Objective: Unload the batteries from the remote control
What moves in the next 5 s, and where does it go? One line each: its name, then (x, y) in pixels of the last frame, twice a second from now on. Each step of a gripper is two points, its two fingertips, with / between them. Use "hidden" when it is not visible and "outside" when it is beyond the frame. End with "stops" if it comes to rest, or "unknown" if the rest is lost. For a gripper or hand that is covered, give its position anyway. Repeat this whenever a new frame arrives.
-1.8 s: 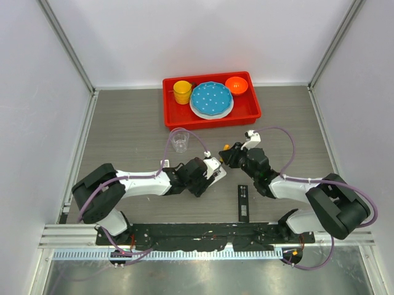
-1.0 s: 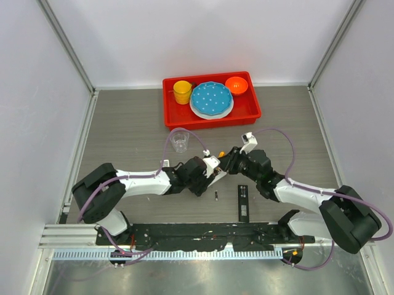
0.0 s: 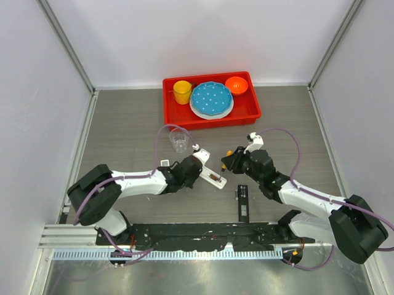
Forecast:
orange-handled screwdriver: (225, 164) (225, 162) (225, 161) (223, 162) (221, 162) (217, 163) (216, 163) (214, 164) (214, 165) (220, 162) (228, 164)
small dark battery: (215, 177) (214, 178) (214, 179) (215, 178) (215, 178) (213, 179) (212, 178) (211, 177) (212, 176) (219, 171) (222, 170)
robot's left gripper: (190, 175)/(192, 177) (203, 174)/(203, 175) (202, 181)/(204, 183) (206, 183)/(209, 185) (204, 183)/(207, 184) (205, 184)/(207, 185) (205, 182)/(206, 183) (203, 180)/(204, 180) (203, 180)/(204, 180) (199, 177)/(207, 183) (182, 167)/(200, 173)
robot's right gripper: (223, 160)/(226, 160) (222, 158)/(226, 158) (222, 157)/(225, 157) (221, 157)/(224, 157) (219, 158)/(222, 158) (214, 159)/(217, 159) (212, 159)/(216, 160) (213, 159)/(216, 159) (213, 160)/(216, 161) (217, 156)/(221, 156) (229, 159)/(232, 159)

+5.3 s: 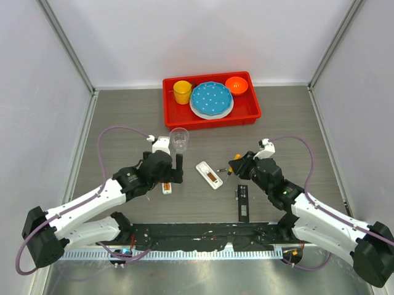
orange-handled screwdriver: (232, 168) (233, 169) (233, 170) (233, 171) (235, 170) (239, 170) (244, 170) (247, 170) (244, 170) (242, 170) (240, 169)
wide white remote control: (209, 175) (209, 175) (209, 175) (209, 175) (210, 176) (220, 178) (236, 182) (247, 184) stops
slim white remote control: (166, 177) (166, 177) (166, 177) (168, 177) (185, 176) (207, 176) (224, 177) (229, 179) (215, 181) stops
black remote control: (243, 203) (243, 203) (243, 203) (243, 203) (243, 203) (243, 203) (247, 204) (252, 205) stops
small dark battery: (222, 170) (222, 170) (222, 170) (222, 170) (222, 170) (230, 172) hidden hidden hidden hidden hidden
robot's left gripper: (161, 169)/(182, 171) (155, 179)/(176, 180) (160, 185)/(174, 185) (165, 185)/(172, 186) (180, 184)/(187, 186) (202, 183)/(209, 186) (229, 185)/(236, 188) (226, 185)/(233, 189) (206, 184)/(211, 189) (198, 182)/(210, 196) (199, 188)/(206, 196)
robot's right gripper: (230, 162)/(233, 163) (231, 163)/(234, 163) (232, 165)/(235, 166) (232, 165)/(236, 166) (233, 165)/(236, 165) (238, 163)/(241, 164) (244, 165)/(247, 165) (245, 165)/(249, 166) (243, 165)/(246, 165) (240, 164)/(244, 165) (237, 163)/(241, 164)

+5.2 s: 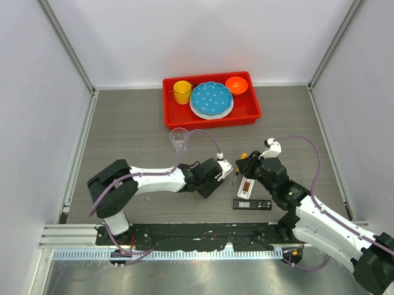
orange-handled screwdriver: (239, 168) (239, 167) (235, 156) (231, 152) stops
slim white remote control: (215, 179) (224, 170) stops
robot's left gripper: (205, 185)/(210, 192) (211, 172)/(219, 181) (201, 171)/(212, 182) (205, 167)/(216, 178) (211, 172)/(221, 183) (213, 175)/(218, 181) stops
robot's right gripper: (237, 162)/(240, 163) (238, 160)/(242, 160) (233, 152)/(237, 153) (225, 144)/(228, 145) (227, 146)/(231, 146) (229, 147)/(232, 147) (230, 149)/(233, 150) (228, 148)/(231, 149) (227, 149)/(230, 150) stops

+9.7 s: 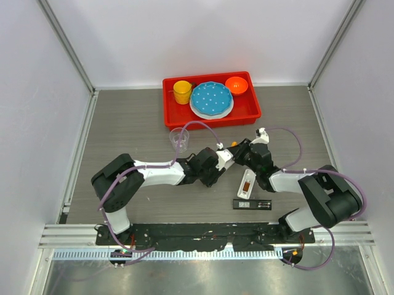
orange-handled screwdriver: (230, 154) (226, 157) (229, 154) (230, 157) (230, 156) (229, 154) (229, 152) (228, 153) (228, 153) (227, 158) (226, 163)
robot's right gripper: (226, 150)/(229, 151) (218, 155)/(221, 156) (229, 148)/(232, 149) (230, 153)/(233, 154) (230, 147)/(233, 148) (228, 151)/(231, 152) (227, 147)/(230, 148) (227, 148)/(230, 149) (225, 148)/(228, 150) (219, 155)/(222, 156) (222, 157)/(224, 159)

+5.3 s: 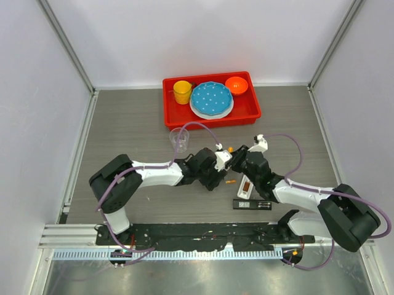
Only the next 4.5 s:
orange-handled screwdriver: (228, 160) (231, 161) (231, 160) (230, 158) (229, 155) (227, 154) stops
robot's left gripper: (210, 175)/(218, 185) (211, 176)/(220, 187) (202, 165)/(214, 176) (204, 169)/(216, 179) (213, 172)/(224, 183) (212, 174)/(216, 180) stops
robot's right gripper: (225, 155)/(228, 157) (228, 155)/(231, 156) (229, 153)/(231, 154) (227, 150)/(230, 151) (227, 149)/(230, 150) stops

